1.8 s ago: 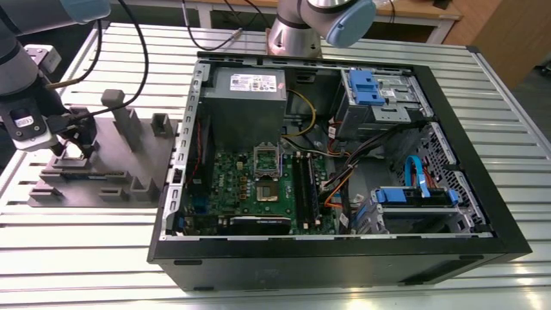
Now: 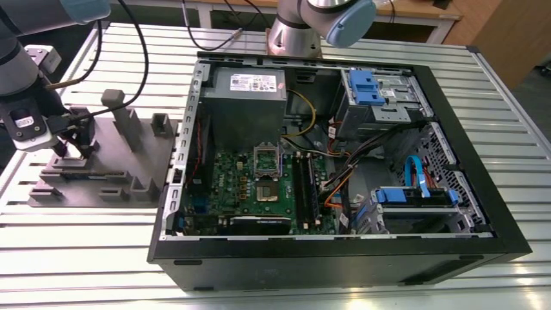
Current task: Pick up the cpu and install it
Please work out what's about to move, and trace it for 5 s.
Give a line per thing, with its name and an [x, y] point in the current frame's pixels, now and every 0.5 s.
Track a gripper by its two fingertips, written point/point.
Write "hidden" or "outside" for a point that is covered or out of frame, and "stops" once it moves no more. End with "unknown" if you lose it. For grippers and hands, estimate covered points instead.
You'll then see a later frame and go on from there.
silver CPU chip: [74, 151] [74, 151] [74, 150] [73, 148] [70, 146] [68, 144] [67, 144] stops
gripper: [86, 157]/[64, 157] [86, 157]/[65, 157] [85, 156]/[64, 156] [84, 155]/[63, 155] [83, 153]/[61, 153] [81, 151]/[60, 151] [80, 150]/[58, 149] [79, 149]/[58, 149] stops

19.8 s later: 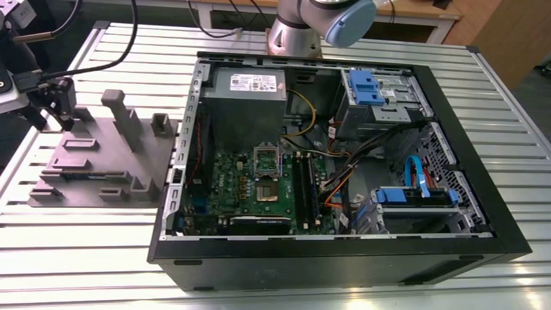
silver CPU chip: [53, 125] [53, 124] [52, 123] [52, 122] [51, 121] [50, 120] [50, 119] [49, 118] stops

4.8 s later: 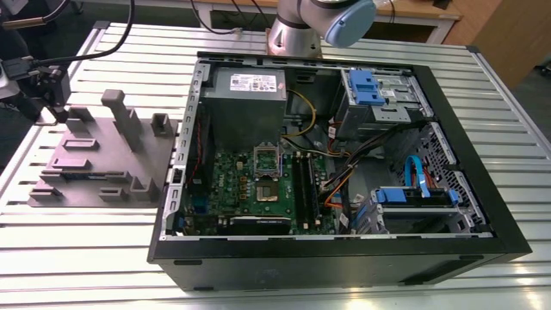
silver CPU chip: [47, 116] [46, 115] [45, 114] [44, 112] [42, 111] [41, 110] [40, 109] [40, 108] [37, 105] stops
gripper: [61, 123]/[37, 122] [61, 123]/[37, 122] [60, 121]/[35, 120] [58, 119]/[33, 118] [57, 117]/[32, 117] [56, 116]/[31, 116] [56, 115]/[31, 115] [54, 114]/[29, 113] [52, 111]/[27, 111] stops

